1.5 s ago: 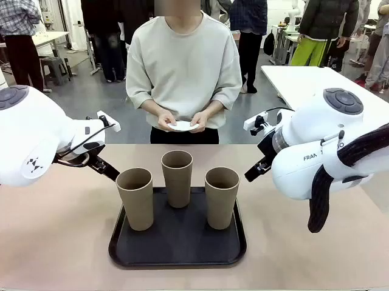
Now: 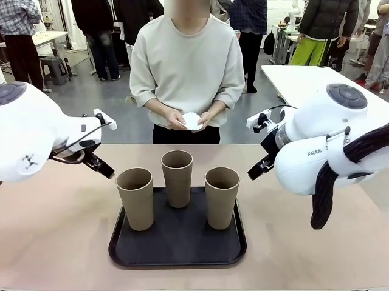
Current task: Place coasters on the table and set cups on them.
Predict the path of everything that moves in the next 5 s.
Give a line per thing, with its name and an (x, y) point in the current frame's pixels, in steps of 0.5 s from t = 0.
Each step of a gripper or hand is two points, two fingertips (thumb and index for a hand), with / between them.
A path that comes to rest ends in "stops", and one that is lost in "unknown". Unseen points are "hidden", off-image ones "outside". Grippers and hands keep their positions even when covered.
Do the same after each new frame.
white scalloped coaster: (191, 121) (187, 122) (182, 123) (181, 124) (182, 124) (183, 124) (183, 124) (183, 124) (183, 124) (170, 122) (75, 167)
stack of white coasters: (192, 122) (187, 123) (183, 124) (182, 124) (182, 124) (184, 124) (184, 124) (184, 124) (184, 124) (184, 124) (189, 123)
hand on the left: (185, 123)/(187, 129) (181, 124)/(181, 129) (177, 124)/(176, 129) (176, 125)/(175, 129) (176, 125)/(176, 130) (177, 124)/(177, 130) (177, 124)/(177, 129) (176, 124)/(177, 130) (176, 124)/(177, 130) (163, 121)/(167, 127) (74, 165)/(63, 162)
hand on the right: (199, 123)/(198, 129) (195, 123)/(194, 129) (191, 124)/(191, 129) (190, 124)/(191, 129) (190, 125)/(190, 130) (191, 125)/(191, 130) (192, 124)/(191, 129) (192, 124)/(191, 130) (191, 124)/(191, 130) (191, 124)/(191, 129) (195, 124)/(194, 129)
robot's left gripper: (112, 177)/(93, 163) (75, 169)/(56, 151) (56, 174)/(38, 158) (62, 177)/(44, 160) (56, 157)/(49, 164) outside/(10, 141) outside outside outside stops
robot's right gripper: (272, 163)/(252, 176) (299, 160)/(275, 175) (331, 175)/(302, 193) (325, 172)/(297, 190) (322, 168)/(302, 162) outside outside outside outside stops

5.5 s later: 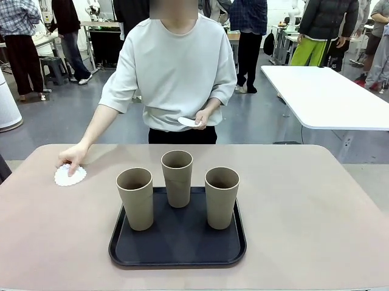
stack of white coasters: (190, 122) (179, 124) (169, 127) (168, 127) (174, 124) (180, 122) (183, 122) stops
hand on the left: (69, 175)/(58, 167) (135, 133)/(130, 138) (166, 128)/(167, 132) (165, 127)/(166, 132) (170, 124)/(172, 129) (176, 122)/(178, 126) (178, 122)/(180, 126) stops
hand on the right: (196, 123)/(194, 128) (186, 124)/(184, 129) (173, 127)/(171, 132) (172, 126)/(170, 132) (179, 125)/(177, 129) (185, 123)/(184, 128) (188, 122)/(187, 127) stops
robot's left gripper: outside outside outside (31, 133)/(16, 142) (15, 178)/(15, 162) (25, 186)/(27, 165) (24, 190)/(27, 169) (64, 181)/(75, 163) (69, 197)/(88, 173) (74, 195)/(91, 172) (74, 197)/(91, 174)

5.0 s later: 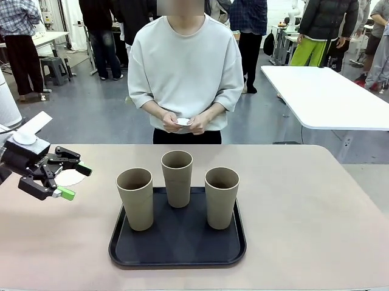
hand on the left: (177, 121)/(182, 127) (176, 121)/(181, 126) (176, 121)/(180, 126) (175, 120)/(180, 126) (174, 119)/(180, 126) (173, 118)/(181, 125) (172, 117)/(183, 124) stops
hand on the right: (188, 122)/(188, 127) (188, 122)/(188, 127) (187, 122)/(187, 127) (188, 122)/(187, 126) (188, 121)/(186, 126) (189, 121)/(185, 125) (189, 119)/(185, 124) (189, 118)/(185, 123) (189, 116)/(185, 122) (190, 113)/(185, 121) (189, 113)/(184, 120)
robot's left gripper: (74, 197)/(91, 174) (79, 200)/(95, 175) (93, 199)/(105, 177) (97, 202)/(110, 181) (103, 206)/(117, 184) (114, 206)/(127, 185) (120, 208)/(133, 187) (126, 210)/(139, 189) (130, 213)/(143, 192) (134, 216)/(147, 195) (146, 210)/(149, 205)

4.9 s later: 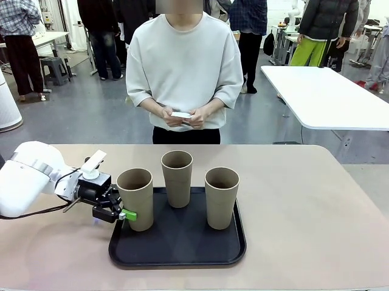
tall beige cup: (136, 199) (136, 197) (116, 171) (104, 153) (96, 145) (70, 126) (41, 116) (34, 115) (39, 123) (50, 138) (53, 139)
robot's left gripper: (144, 212)/(150, 202) (142, 213)/(150, 201) (121, 194)/(135, 173) (103, 170)/(121, 149) (103, 169)/(120, 148) (75, 143)/(90, 126) (43, 131)/(55, 118) (39, 128)/(50, 115) (42, 134)/(54, 121) (53, 149)/(64, 138) (57, 150)/(66, 140)

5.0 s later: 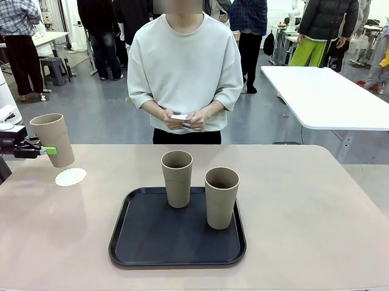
tall beige cup: (53, 139) (57, 147) (57, 152) (58, 156) stops
robot's left gripper: (57, 150)/(66, 140) (60, 158)/(69, 147) (60, 162)/(69, 151) (62, 166)/(71, 155) (62, 167)/(71, 155) (62, 167)/(72, 156) (63, 167)/(72, 156) (64, 168)/(73, 156) (64, 168)/(74, 157) (64, 172)/(75, 159) (64, 173)/(75, 160)

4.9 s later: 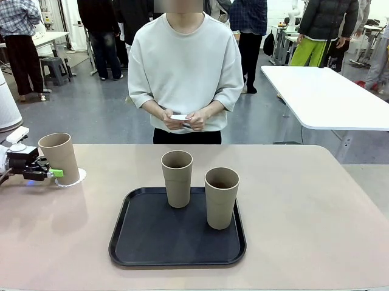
robot's left gripper: (64, 173)/(75, 160) (64, 173)/(75, 160) (59, 172)/(70, 159) (56, 173)/(67, 161) (55, 175)/(66, 163) (51, 176)/(63, 163) (40, 170)/(51, 157) (4, 157)/(20, 139) outside/(23, 135) (8, 163)/(28, 139) (7, 163)/(26, 139)

